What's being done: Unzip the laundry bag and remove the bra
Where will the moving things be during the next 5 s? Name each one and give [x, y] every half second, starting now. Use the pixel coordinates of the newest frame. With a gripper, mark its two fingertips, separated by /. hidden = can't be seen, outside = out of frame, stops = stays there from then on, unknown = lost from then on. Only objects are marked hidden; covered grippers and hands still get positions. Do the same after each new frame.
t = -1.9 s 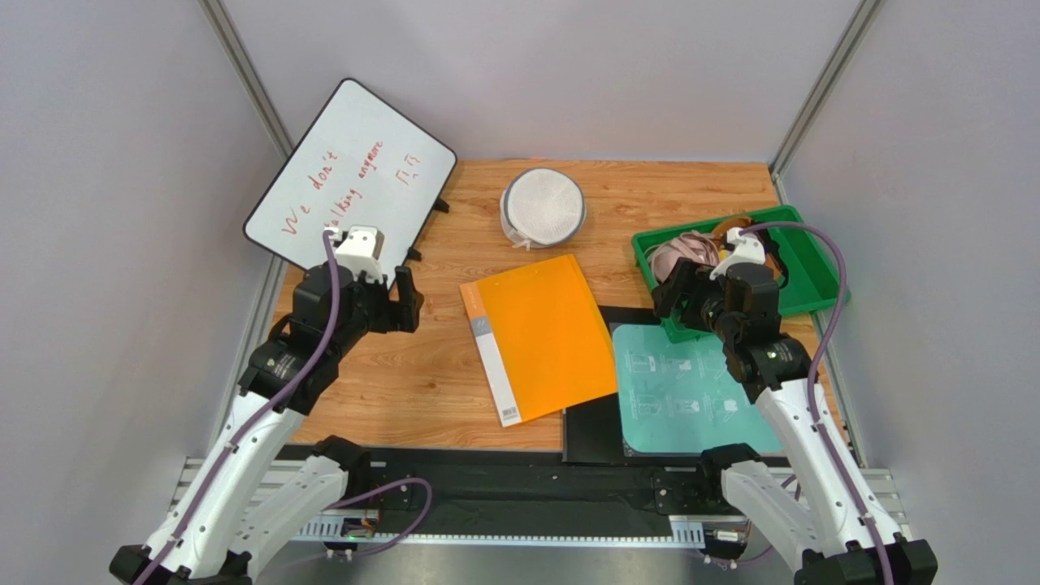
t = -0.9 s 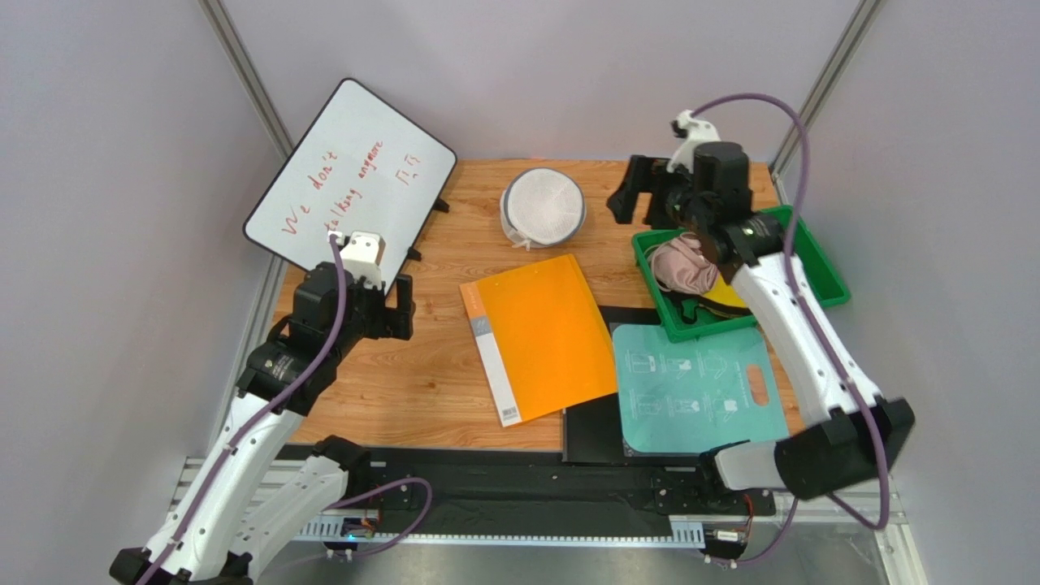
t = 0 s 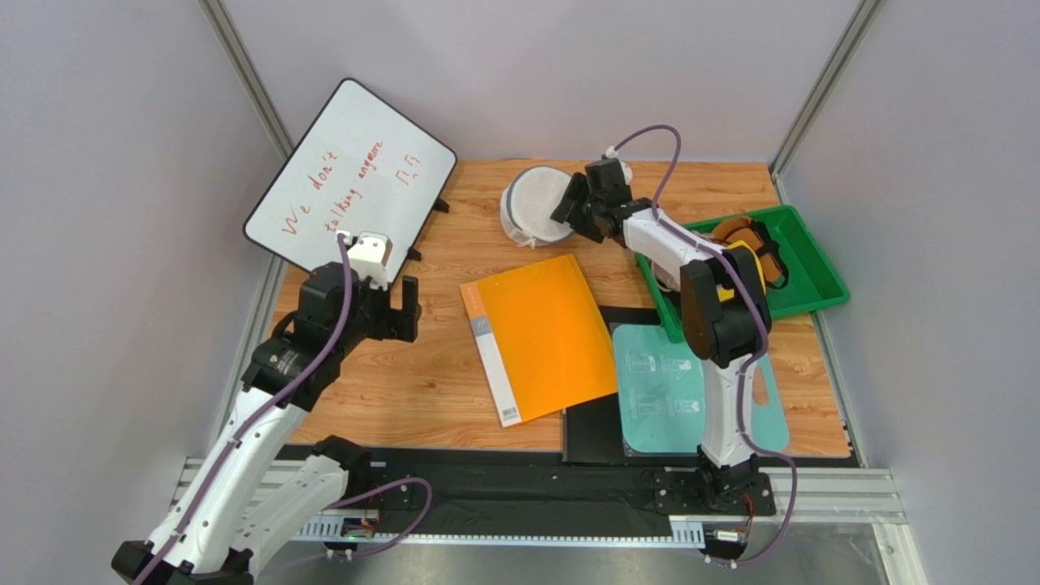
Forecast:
white round mesh laundry bag: [540, 206] [520, 197] [430, 235] [436, 317] [447, 342] stops
robot's left gripper: [371, 298]/[419, 307] [369, 298]/[417, 307] [357, 299]/[406, 302] [363, 340]/[406, 330] [374, 360]/[415, 346] [393, 365]/[427, 352] [398, 363]/[425, 351] [401, 360]/[422, 352] [405, 358]/[417, 352] [409, 355]/[409, 355] [409, 336]/[409, 336]
robot's right gripper: [555, 216]/[579, 228] [534, 195]/[534, 195] [441, 210]/[441, 210] [444, 314]/[444, 314] [464, 340]/[494, 336] [487, 364]/[519, 350] [472, 394]/[494, 376] [465, 398]/[483, 382] [468, 387]/[478, 379] [473, 384]/[474, 383] [472, 386]/[472, 386]

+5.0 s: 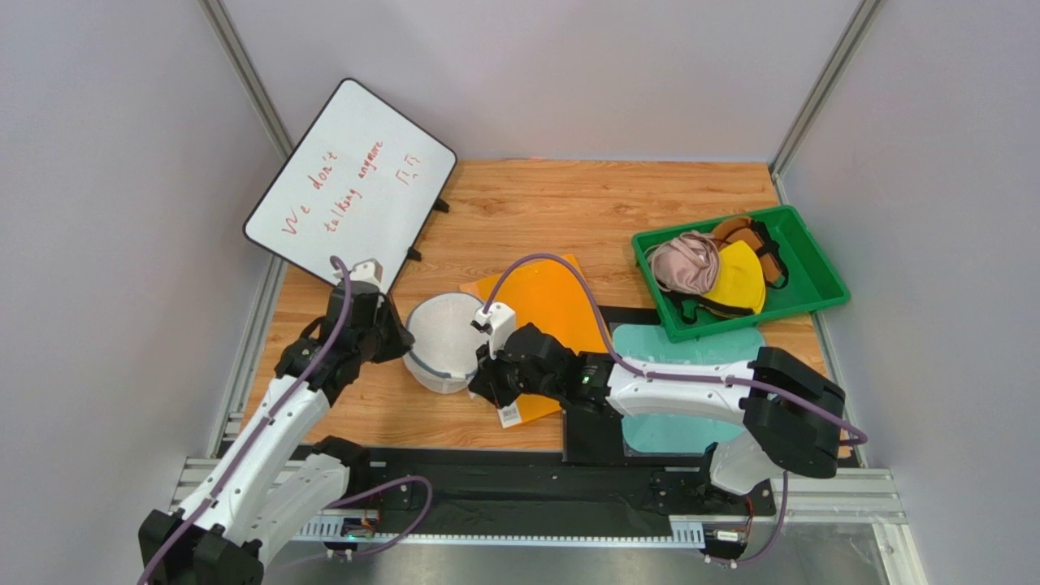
robot's left gripper: [410, 337]/[410, 337] [394, 351]/[425, 342] [398, 374]/[424, 363] [413, 360]/[414, 360] [413, 360]/[413, 360] [413, 358]/[413, 358] [414, 357]/[414, 357] [414, 356]/[414, 356] [413, 356]/[413, 356] [408, 353]/[408, 353] [411, 342]/[411, 342]
robot's right gripper: [471, 387]/[471, 387] [457, 386]/[457, 386] [446, 381]/[446, 381] [439, 390]/[446, 386] [438, 392]/[447, 387] [442, 404]/[455, 396] [435, 401]/[452, 391] [434, 396]/[446, 389] [439, 385]/[439, 385] [454, 384]/[454, 384] [459, 384]/[459, 384]

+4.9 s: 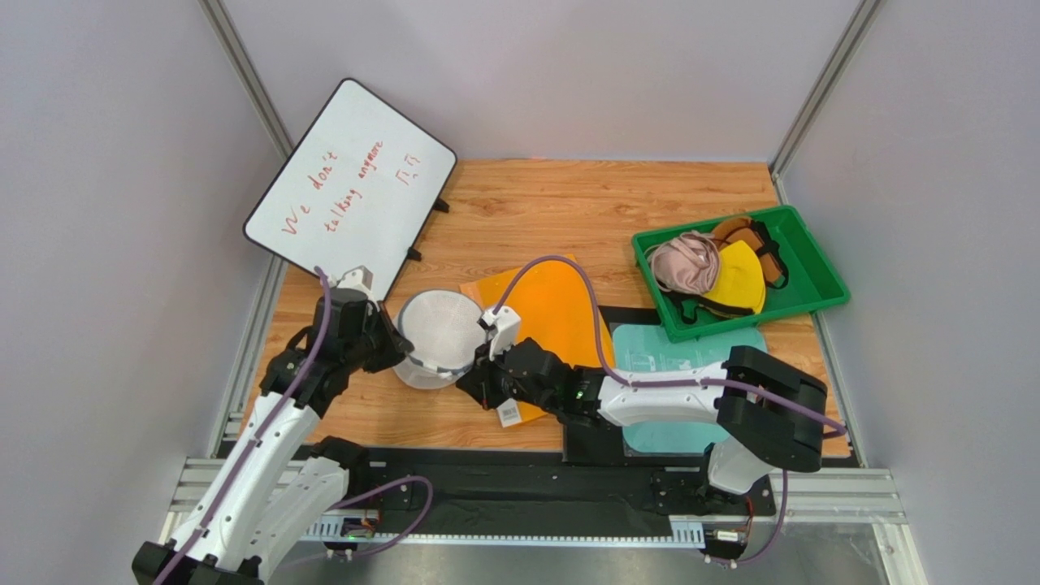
robot's left gripper: [409, 345]/[409, 345] [394, 348]/[423, 338] [395, 371]/[419, 360] [411, 358]/[412, 358] [415, 351]/[415, 351] [415, 346]/[415, 346] [391, 346]/[420, 336] [379, 362]/[410, 350] [392, 377]/[420, 364] [411, 360]/[411, 360] [413, 358]/[413, 358]
robot's right gripper: [459, 382]/[459, 382] [448, 390]/[448, 390] [429, 383]/[429, 383] [426, 393]/[426, 393] [440, 394]/[440, 394] [465, 382]/[465, 382] [470, 381]/[470, 381] [447, 377]/[447, 377] [437, 374]/[437, 374] [430, 395]/[430, 395] [447, 401]/[447, 401]

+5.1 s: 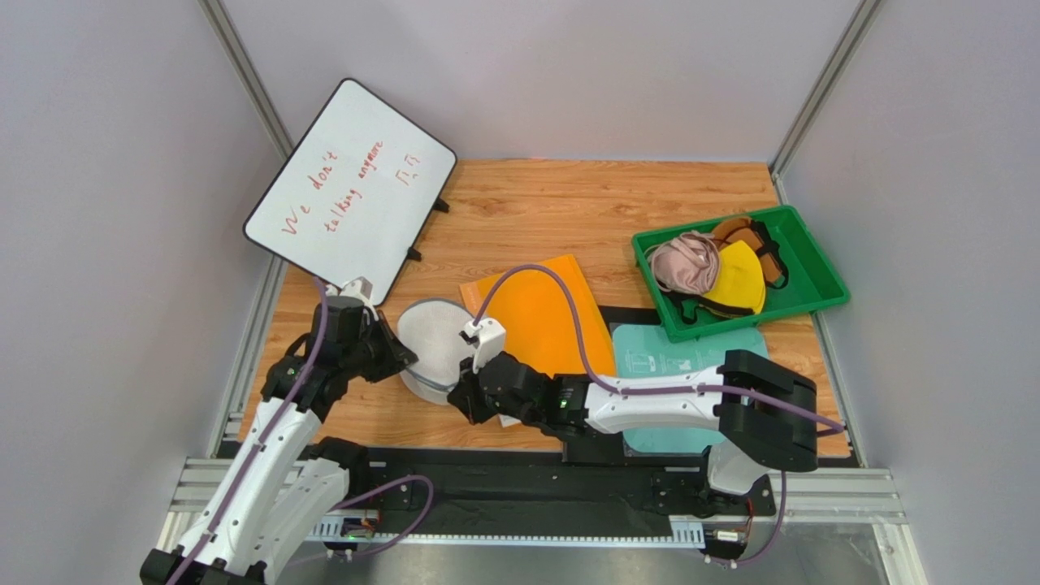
white round mesh laundry bag: [437, 351] [439, 346] [435, 348] [427, 348] [430, 345] [440, 345] [448, 343] [447, 338] [451, 334] [439, 343] [435, 341]
robot's left gripper: [413, 356]/[413, 356] [412, 346]/[412, 346] [396, 325]/[424, 316] [373, 359]/[404, 347] [387, 374]/[412, 362] [413, 357]/[413, 357] [420, 351]/[420, 351] [418, 345]/[418, 345] [426, 322]/[426, 322] [386, 329]/[420, 320] [385, 370]/[420, 354]
robot's right gripper: [451, 397]/[451, 397] [462, 386]/[462, 386] [447, 399]/[447, 399] [432, 393]/[432, 393] [433, 384]/[433, 384] [430, 389]/[430, 389] [448, 393]/[448, 393] [471, 380]/[471, 380] [456, 382]/[456, 382] [433, 390]/[433, 390] [424, 385]/[424, 385]

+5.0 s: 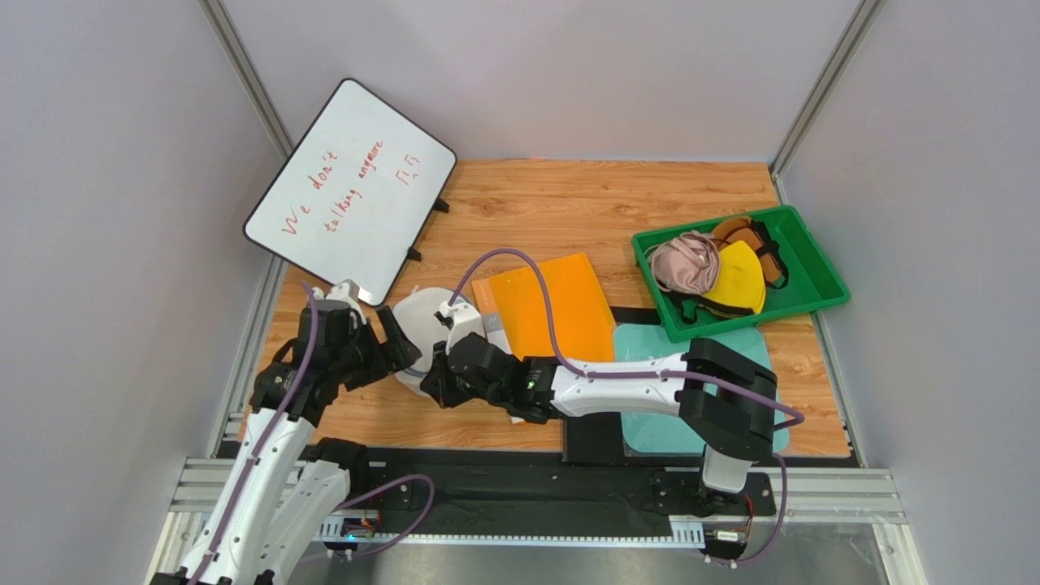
robot's left gripper: [382, 368]/[419, 352] [415, 357]/[415, 357] [417, 351]/[417, 351] [417, 344]/[417, 344] [400, 336]/[431, 326] [395, 362]/[426, 352] [419, 352]/[419, 352] [422, 350]/[422, 350] [422, 345]/[422, 345] [408, 339]/[435, 332] [411, 367]/[439, 358]
robot's right gripper: [424, 385]/[424, 385] [424, 386]/[424, 386] [441, 395]/[441, 395] [462, 388]/[462, 388] [459, 383]/[459, 383] [432, 383]/[432, 383] [428, 390]/[428, 390] [437, 394]/[437, 394] [459, 391]/[459, 391] [467, 384]/[467, 384] [442, 390]/[442, 390]

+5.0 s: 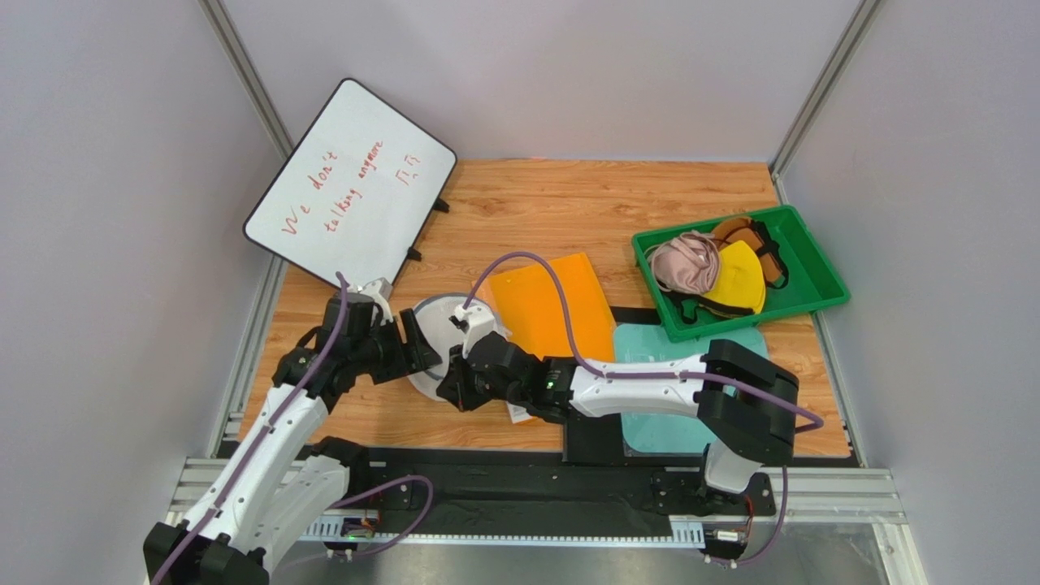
robot's left gripper: [411, 367]/[439, 358] [428, 358]/[429, 358] [429, 354]/[429, 354] [428, 348]/[428, 348] [415, 352]/[442, 345] [415, 368]/[439, 360] [428, 363]/[428, 363] [430, 359]/[430, 359] [431, 355]/[431, 355] [414, 358]/[440, 351] [426, 362]/[426, 362]
robot's right gripper: [440, 391]/[440, 391] [430, 399]/[430, 399] [436, 400]/[436, 400] [467, 395]/[467, 395] [469, 390]/[469, 390] [443, 402]/[443, 402] [434, 405]/[434, 405] [439, 404]/[439, 404] [458, 403]/[458, 403] [447, 397]/[447, 397] [439, 398]/[439, 398]

